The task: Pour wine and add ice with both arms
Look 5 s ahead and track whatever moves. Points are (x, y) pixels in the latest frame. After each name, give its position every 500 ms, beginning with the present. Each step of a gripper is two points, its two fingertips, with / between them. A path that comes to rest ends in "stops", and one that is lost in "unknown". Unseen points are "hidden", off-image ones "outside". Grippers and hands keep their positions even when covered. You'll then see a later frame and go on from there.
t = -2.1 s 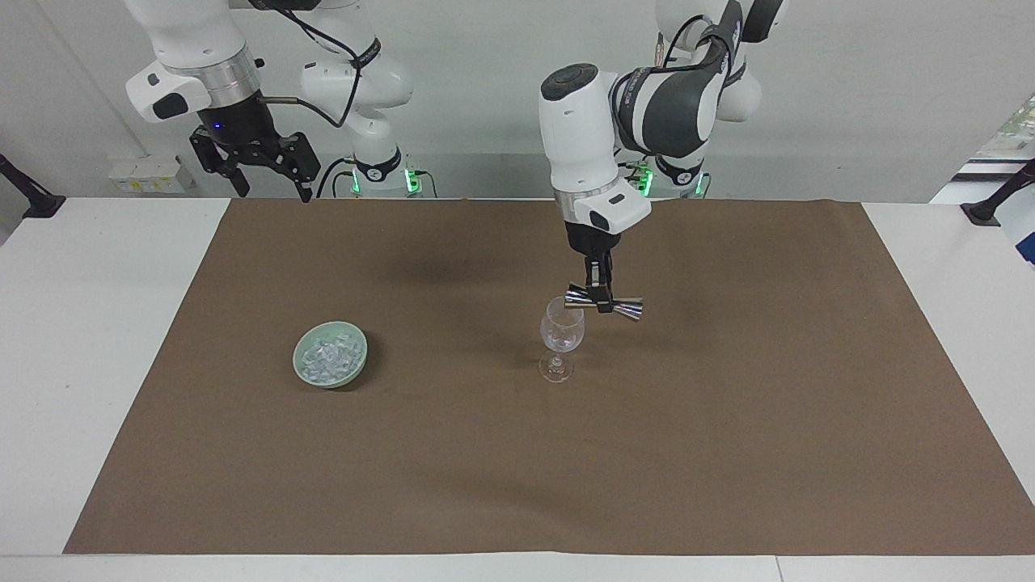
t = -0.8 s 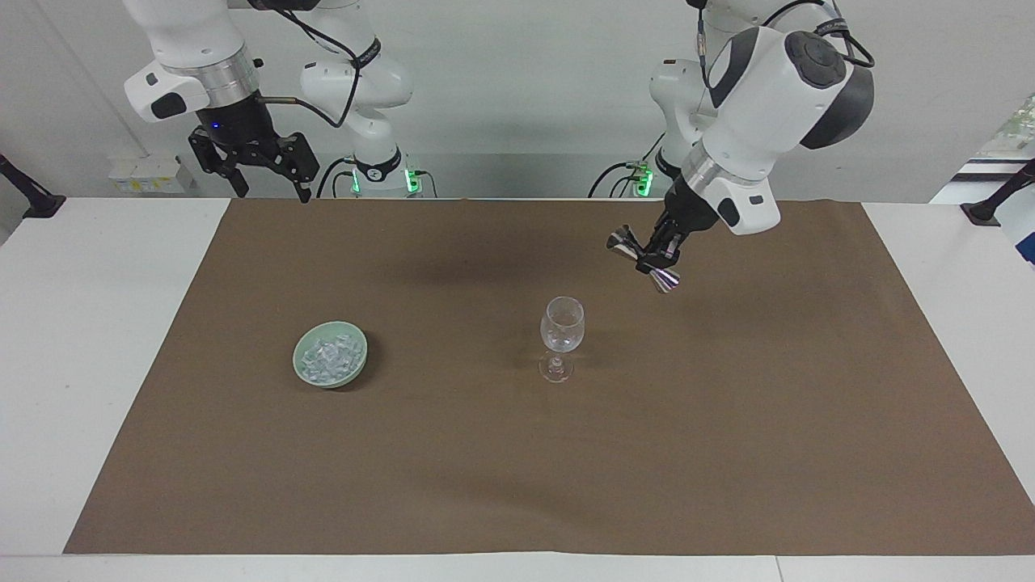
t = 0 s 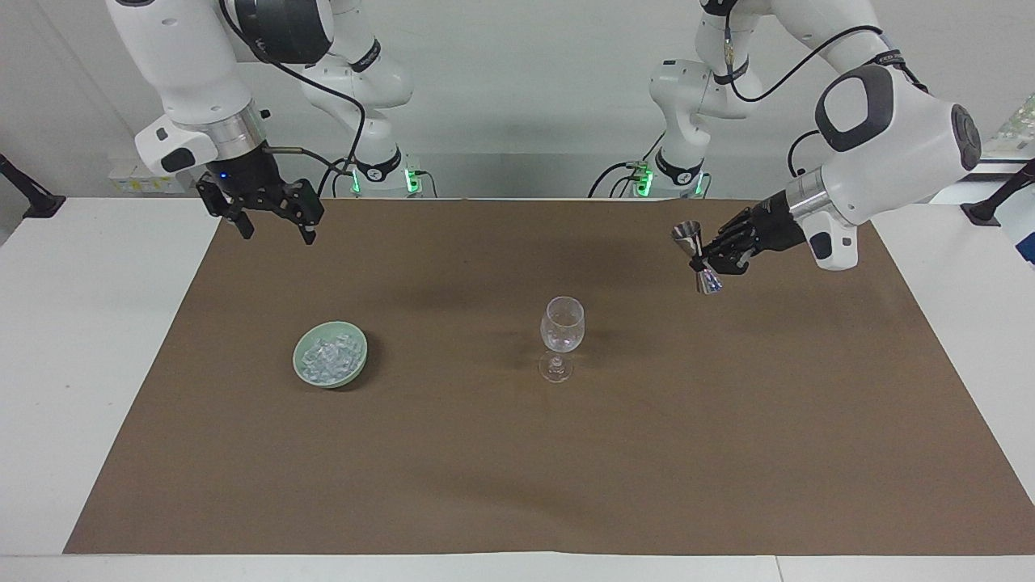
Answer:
metal jigger: (697, 257) (702, 264) (725, 276) (733, 291) (729, 301) (727, 308) (727, 311) stops
clear ice cube: (332, 349) (332, 349) (332, 349) (332, 349) (332, 349) (332, 349) (330, 348) (325, 343) (318, 326) (311, 299) (306, 277)
robot's left gripper: (695, 267)/(698, 259) (699, 273)/(702, 265) (721, 286)/(723, 278) (729, 299)/(730, 290) (724, 315)/(724, 306) (722, 317)/(722, 308) (723, 320)/(723, 311) stops
robot's right gripper: (252, 235)/(310, 241) (277, 296)/(330, 300) (297, 336)/(347, 338) (308, 349)/(355, 349) (312, 351)/(355, 350) (327, 354)/(343, 353) (326, 355)/(342, 354) (319, 347)/(336, 346) (312, 329)/(330, 328) (306, 300)/(325, 299) (302, 277)/(321, 276)

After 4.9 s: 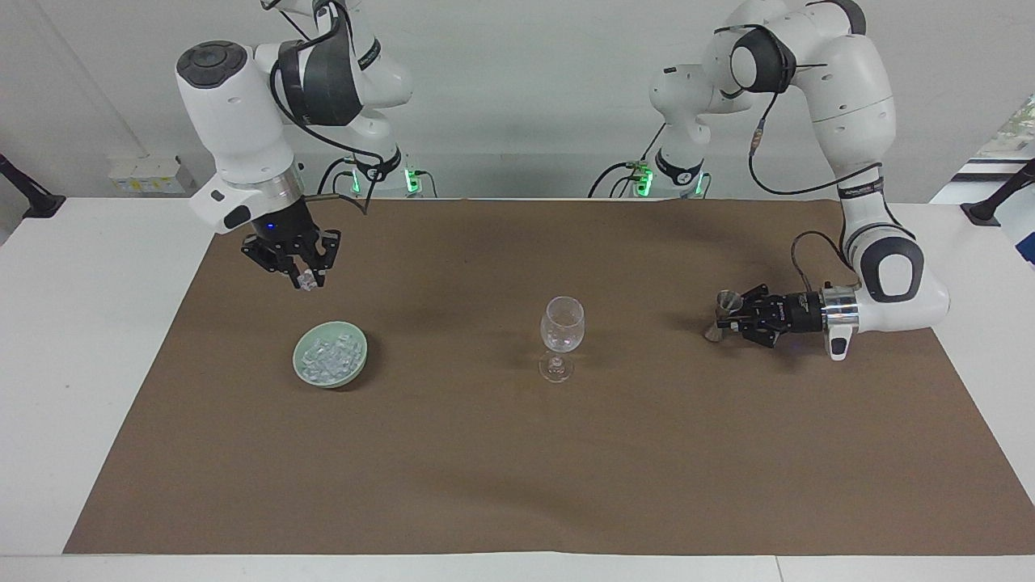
clear ice cube: (306, 281) (307, 265) (322, 263) (360, 258) (428, 255) (501, 267) (544, 285) (559, 296) (563, 302) (565, 305) (564, 325)
robot's right gripper: (301, 283)/(320, 282) (302, 268)/(321, 267) (310, 268)/(329, 267) (345, 263)/(364, 262) (419, 258)/(438, 256) (495, 272)/(513, 271) (536, 289)/(555, 289) (552, 303)/(571, 302) (556, 308)/(574, 307) stops

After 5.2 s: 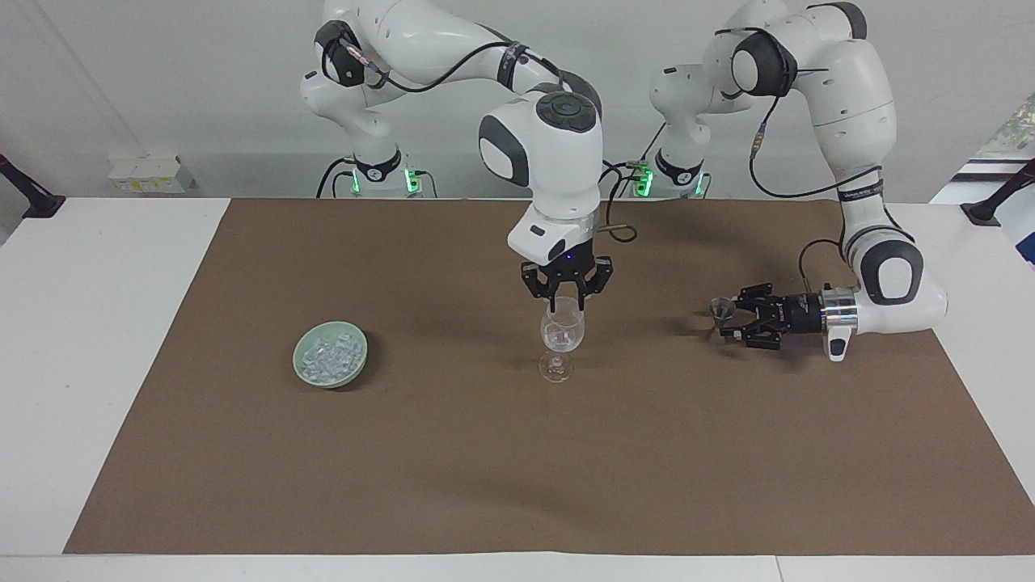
metal jigger: (721, 320) (719, 319) (715, 316) (723, 317) (735, 321) (737, 323) (740, 323) (748, 323) stops
robot's left gripper: (721, 332)/(719, 308) (718, 331)/(716, 309) (716, 324)/(715, 316) (729, 324)/(728, 317) (739, 329)/(737, 322) (741, 332)/(739, 324) (744, 331)/(742, 324) (749, 334)/(745, 322) (753, 338)/(746, 315) (773, 345)/(763, 309) (788, 342)/(784, 310)
robot's right gripper: (554, 309)/(580, 307) (536, 300)/(588, 297) (483, 278)/(539, 280) (468, 273)/(524, 277) (433, 267)/(491, 274) (415, 271)/(472, 280) (399, 266)/(457, 274) (364, 259)/(423, 268) (333, 250)/(391, 262) (275, 216)/(335, 227) (233, 193)/(295, 199)

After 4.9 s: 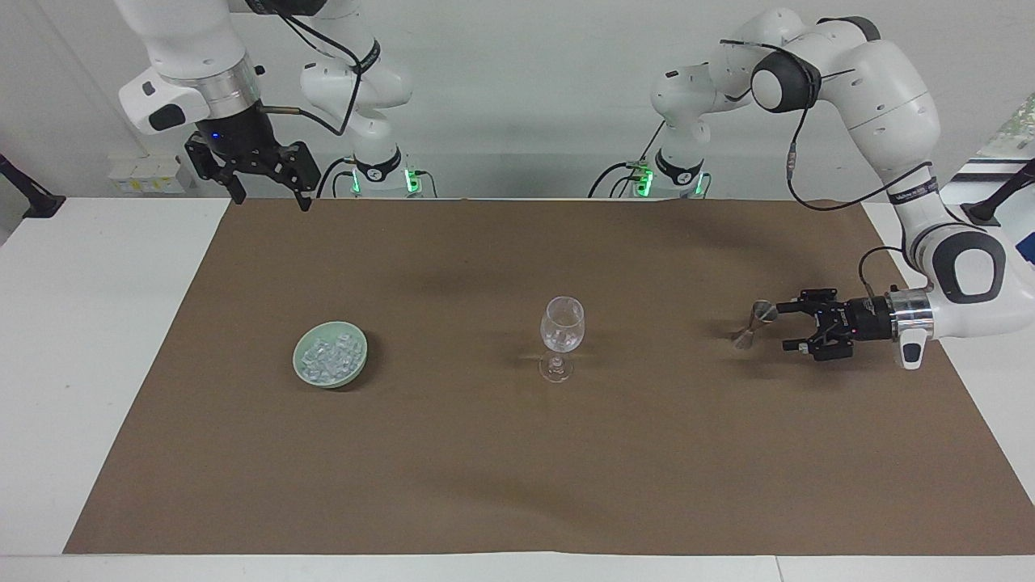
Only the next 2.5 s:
robot's left gripper: (784, 344)/(778, 311) (788, 334)/(792, 306) (778, 289)/(798, 271) (804, 227)/(841, 222) (796, 178)/(852, 177) (789, 181)/(843, 181)

